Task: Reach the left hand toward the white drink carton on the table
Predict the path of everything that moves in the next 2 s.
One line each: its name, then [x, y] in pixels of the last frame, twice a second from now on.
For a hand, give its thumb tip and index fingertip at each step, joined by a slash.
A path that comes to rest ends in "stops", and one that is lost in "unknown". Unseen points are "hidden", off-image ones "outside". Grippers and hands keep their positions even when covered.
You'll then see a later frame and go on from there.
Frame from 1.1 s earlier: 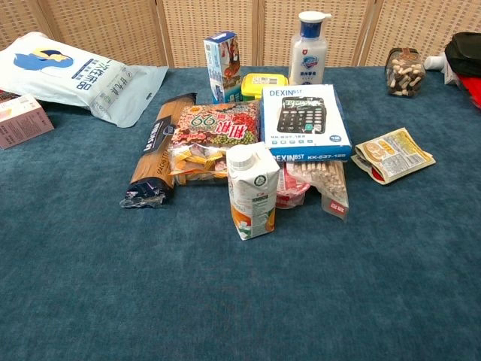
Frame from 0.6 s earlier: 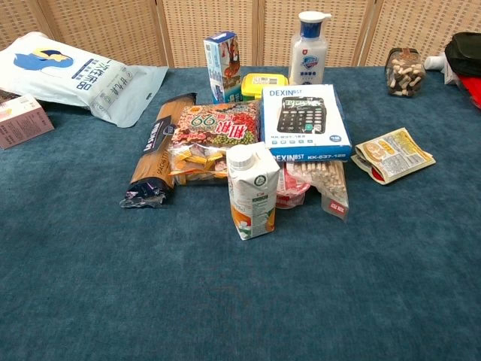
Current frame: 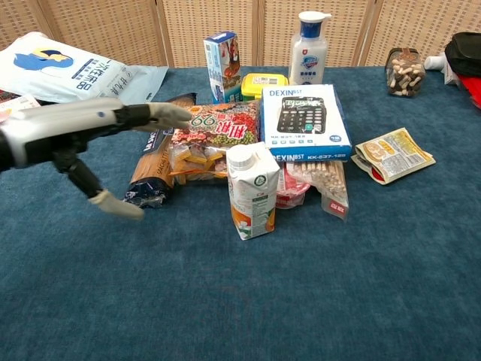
white drink carton: [253, 191] [253, 191] [252, 189] [242, 124] [225, 37]
left robot hand: [142, 214]/[191, 117] [202, 216]/[241, 120] [240, 199]/[260, 134] [238, 123]/[250, 68] outside

